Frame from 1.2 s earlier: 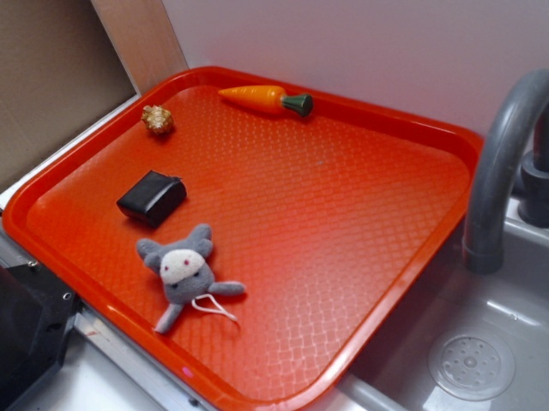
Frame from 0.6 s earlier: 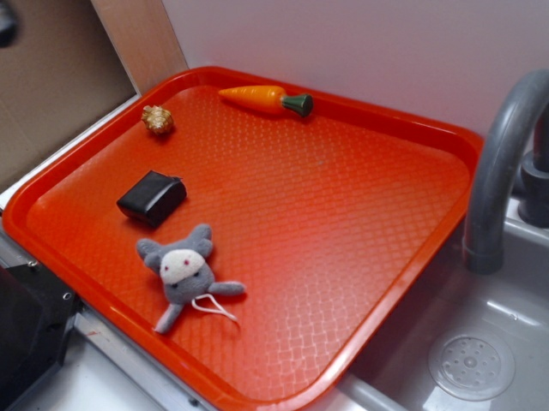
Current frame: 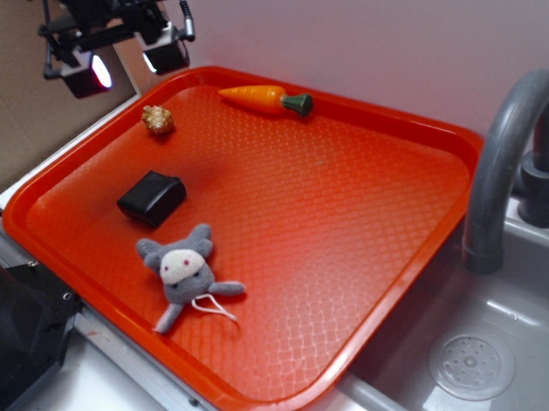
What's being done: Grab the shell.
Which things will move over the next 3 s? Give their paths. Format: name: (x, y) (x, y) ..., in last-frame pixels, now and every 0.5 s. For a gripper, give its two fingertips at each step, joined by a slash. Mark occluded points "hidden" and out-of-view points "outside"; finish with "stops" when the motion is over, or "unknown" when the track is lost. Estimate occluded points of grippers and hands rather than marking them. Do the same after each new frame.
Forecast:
spiky tan seashell: (157, 120) (157, 120) (159, 119) (162, 116) (166, 113) (166, 107) (166, 63)
robot's right gripper: (102, 83)/(162, 63) (121, 105)/(169, 74) (133, 115)/(179, 87) (143, 134)/(189, 110) (154, 127)/(187, 110) (149, 125)/(186, 115) (153, 74)/(197, 69)

